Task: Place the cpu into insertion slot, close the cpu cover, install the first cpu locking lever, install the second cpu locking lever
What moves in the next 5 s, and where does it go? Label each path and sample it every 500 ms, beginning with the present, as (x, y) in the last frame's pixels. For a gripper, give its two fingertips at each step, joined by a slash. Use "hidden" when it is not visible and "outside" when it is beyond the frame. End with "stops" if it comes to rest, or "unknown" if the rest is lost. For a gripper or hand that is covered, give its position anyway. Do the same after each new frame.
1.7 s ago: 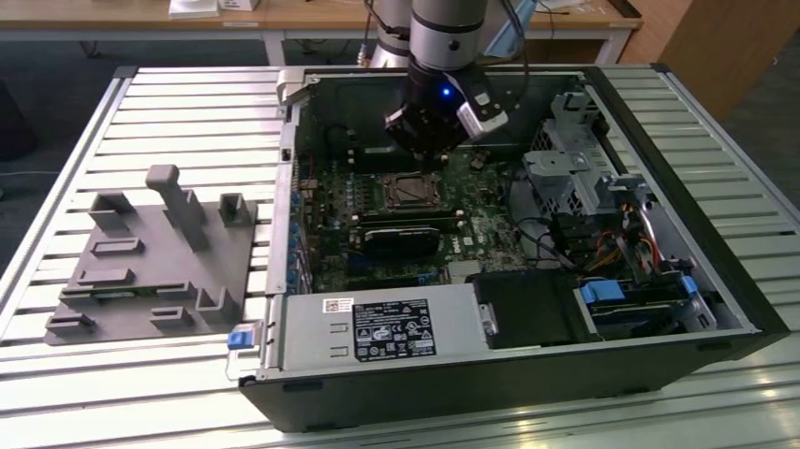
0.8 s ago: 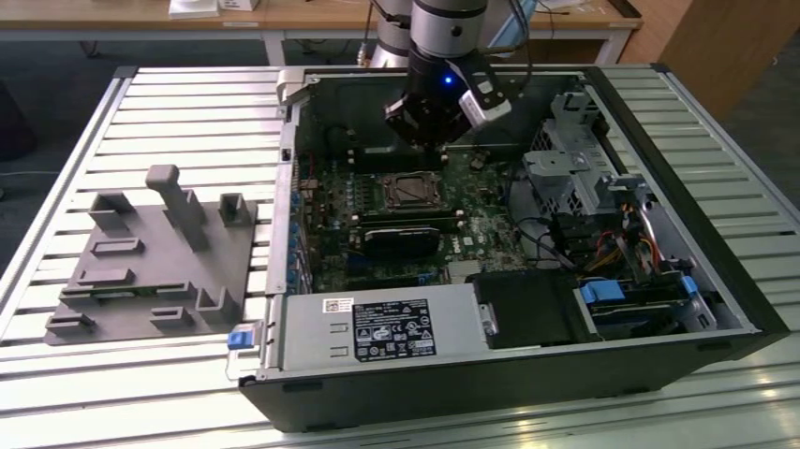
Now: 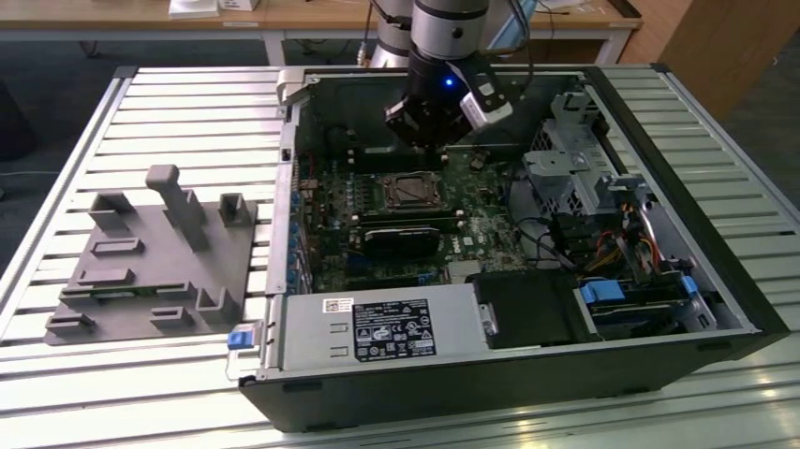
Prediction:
gripper: (426, 171)/(425, 171) (426, 174)/(426, 174) (426, 177)/(425, 177) (425, 180)/(425, 180) (425, 181)/(425, 181) (426, 183)/(425, 183) (426, 188)/(426, 188) (426, 192)/(426, 192) (426, 195)/(426, 195) (427, 200)/(426, 200) (423, 202)/(422, 202)

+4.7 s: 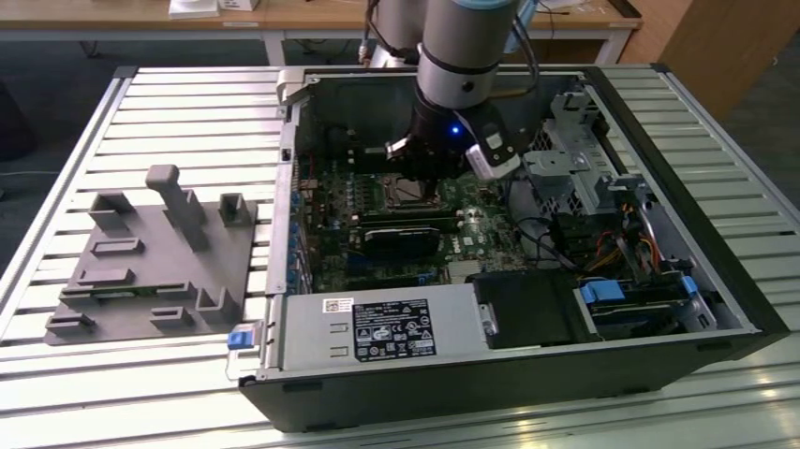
gripper: (426, 201)/(426, 201) (419, 203)/(419, 203) (408, 205)/(408, 205) (406, 204)/(406, 204) (402, 206)/(402, 206) (398, 209)/(398, 209) (398, 213)/(398, 213) (398, 215)/(397, 215) (397, 215)/(397, 215) (395, 217)/(394, 217) (391, 217)/(390, 217)

